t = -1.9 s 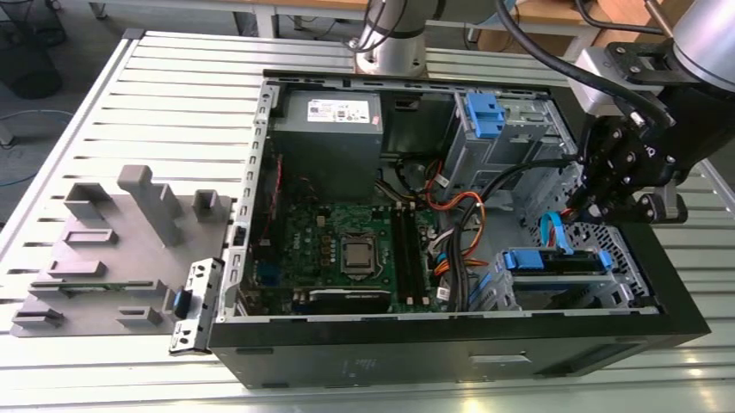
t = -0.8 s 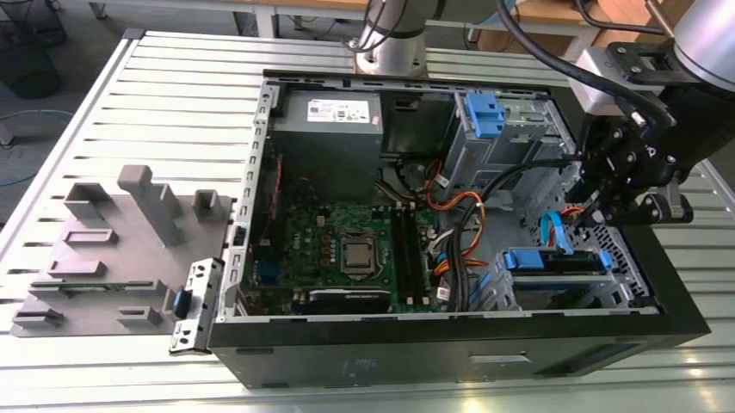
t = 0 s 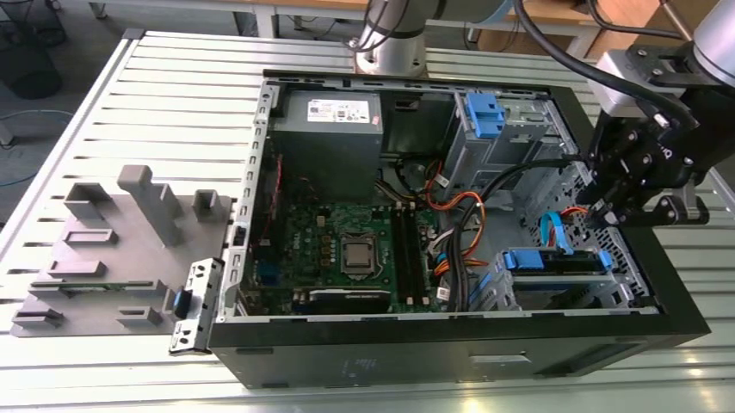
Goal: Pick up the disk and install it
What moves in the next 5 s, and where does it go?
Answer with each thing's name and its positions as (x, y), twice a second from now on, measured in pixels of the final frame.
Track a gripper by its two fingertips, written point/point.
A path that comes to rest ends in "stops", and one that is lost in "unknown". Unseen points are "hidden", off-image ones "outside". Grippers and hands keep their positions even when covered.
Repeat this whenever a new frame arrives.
gripper: (588, 203)/(598, 225) (594, 204)/(604, 226) (597, 206)/(608, 228) (597, 207)/(608, 228) (598, 207)/(607, 228) (601, 216)/(603, 219) (602, 217)/(602, 218) (602, 217)/(603, 218) (599, 212)/(604, 224) stops

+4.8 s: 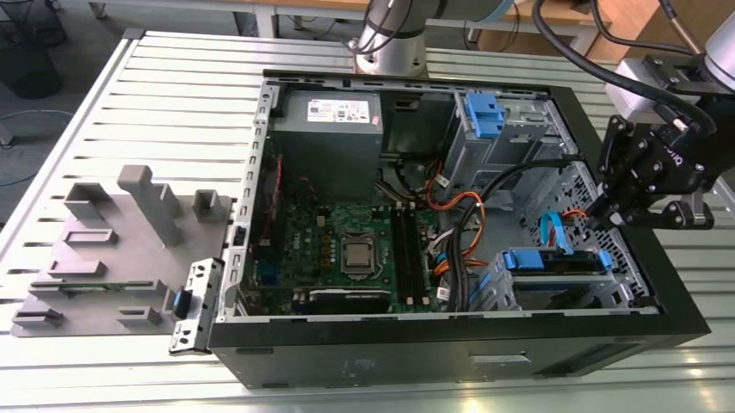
power cable connector with orange wires: (589, 224) (588, 224) (588, 224) (588, 224) (581, 224) (576, 225) (577, 231) (579, 235) (581, 240) stops
gripper: (596, 216)/(602, 228) (596, 217)/(601, 228) (597, 220)/(600, 225) (597, 220)/(600, 225) (590, 220)/(593, 225) (584, 222)/(587, 227) (586, 228)/(589, 233) (589, 234)/(591, 239) (591, 239)/(593, 244) (593, 244)/(596, 250) (592, 246)/(595, 252)

